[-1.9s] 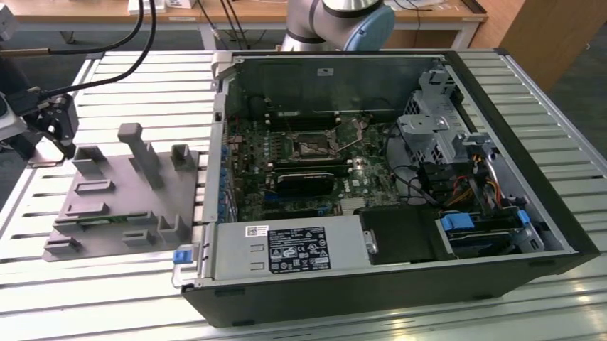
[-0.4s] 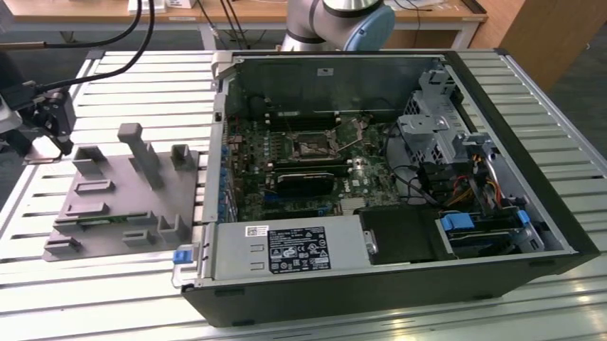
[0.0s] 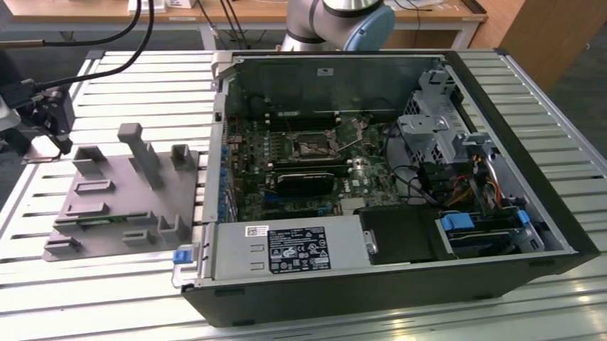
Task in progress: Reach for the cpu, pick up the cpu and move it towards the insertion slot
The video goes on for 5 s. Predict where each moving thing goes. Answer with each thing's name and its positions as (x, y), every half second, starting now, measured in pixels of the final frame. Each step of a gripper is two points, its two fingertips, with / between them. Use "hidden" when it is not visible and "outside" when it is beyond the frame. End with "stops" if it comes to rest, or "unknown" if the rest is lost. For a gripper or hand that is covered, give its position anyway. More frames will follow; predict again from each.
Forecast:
silver CPU: (42, 149) (41, 148) (40, 147) (40, 147) (38, 145) (37, 144) (33, 140) (29, 135) (24, 130) (19, 124) (13, 116)
gripper: (66, 149)/(31, 151) (66, 148)/(31, 150) (65, 147)/(30, 149) (64, 147)/(29, 149) (64, 146)/(28, 148) (62, 144)/(27, 146) (59, 140)/(23, 142) (56, 136)/(19, 138) (52, 131)/(14, 133) (47, 125)/(9, 127) (40, 117)/(1, 119)

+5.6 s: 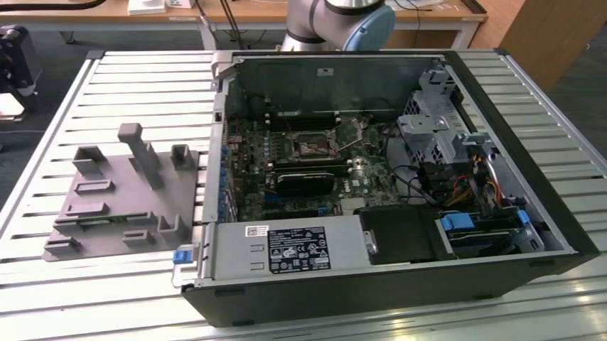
silver CPU: (6, 106) (2, 98) hidden hidden hidden hidden (0, 70) (0, 68) (1, 66) (2, 63) (1, 58)
gripper: (32, 108)/outside (26, 100)/outside (19, 90)/outside (10, 80)/outside (7, 75)/outside (10, 74)/outside (15, 72)/outside (21, 71)/outside (27, 70)/outside (29, 67)/outside (27, 61)/outside

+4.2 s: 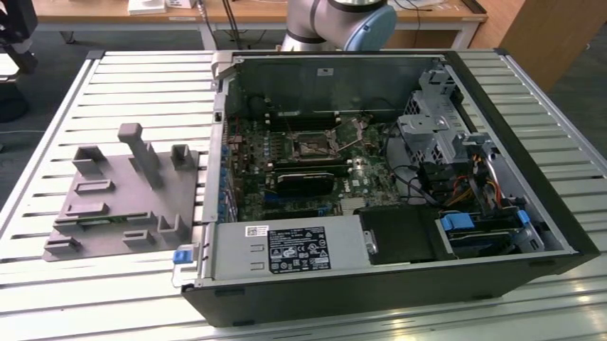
silver CPU: (2, 65) (1, 61) (2, 57) (3, 54) (9, 52) (15, 50) (24, 49) (38, 48) (56, 48) (80, 48) (99, 50)
gripper: (29, 70)/outside (27, 64)/outside (29, 60)/outside (33, 57)/outside (38, 55)/outside (45, 53)/outside (53, 52)/(7, 52) (66, 51)/(20, 52) (86, 51)/(40, 52) (108, 51)/(63, 51) (127, 52)/(83, 52)

